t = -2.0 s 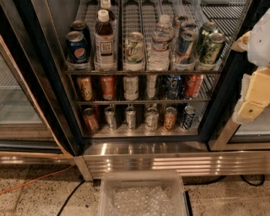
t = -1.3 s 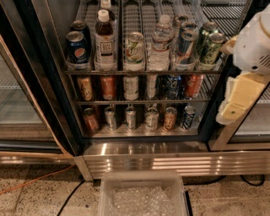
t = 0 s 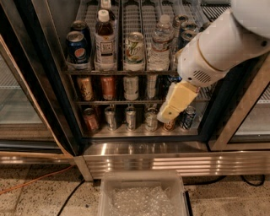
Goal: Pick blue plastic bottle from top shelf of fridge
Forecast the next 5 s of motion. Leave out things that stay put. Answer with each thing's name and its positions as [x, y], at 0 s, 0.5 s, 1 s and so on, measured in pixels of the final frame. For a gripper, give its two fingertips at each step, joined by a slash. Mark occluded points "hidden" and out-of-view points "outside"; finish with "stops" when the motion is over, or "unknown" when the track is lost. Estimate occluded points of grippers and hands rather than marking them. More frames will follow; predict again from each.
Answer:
robot gripper with yellow fingers: [161, 119]/[176, 55] [146, 115]/[165, 52] [136, 114]/[159, 52] [121, 113]/[156, 59] [104, 105]/[148, 59] [103, 97]/[151, 52] [100, 97]/[150, 53] [87, 98]/[140, 60] [81, 92]/[138, 62] [78, 78]/[138, 54] [75, 64]/[137, 46]

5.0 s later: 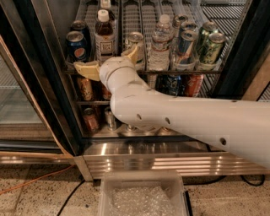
robot gripper with yellow fingers: [75, 64]/[137, 46] [80, 59]/[129, 44] [84, 56]/[126, 44] [87, 54]/[120, 44] [87, 52]/[119, 44] [88, 49]/[119, 42] [91, 45]/[119, 39] [91, 44]/[118, 39] [92, 43]/[117, 40] stops

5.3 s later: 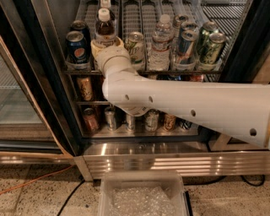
tea bottle with white cap: [106, 39] [107, 38] [108, 37] [108, 35] [108, 30] [107, 32] [105, 33] [102, 35] [115, 43] [118, 45] [119, 49]
tea bottle with white cap: [107, 28] [107, 28] [107, 28] [107, 28] hidden hidden hidden hidden [107, 30] [106, 37] [105, 40]
robot gripper with yellow fingers: [93, 41]/[117, 38] [93, 39]/[118, 36] [94, 37]/[119, 35] [93, 35]/[120, 33] [92, 30]/[121, 28] [91, 32]/[120, 31] [88, 35]/[118, 33] [85, 38]/[116, 35] [100, 48]/[129, 40] [103, 51]/[131, 42] [104, 55]/[132, 47]

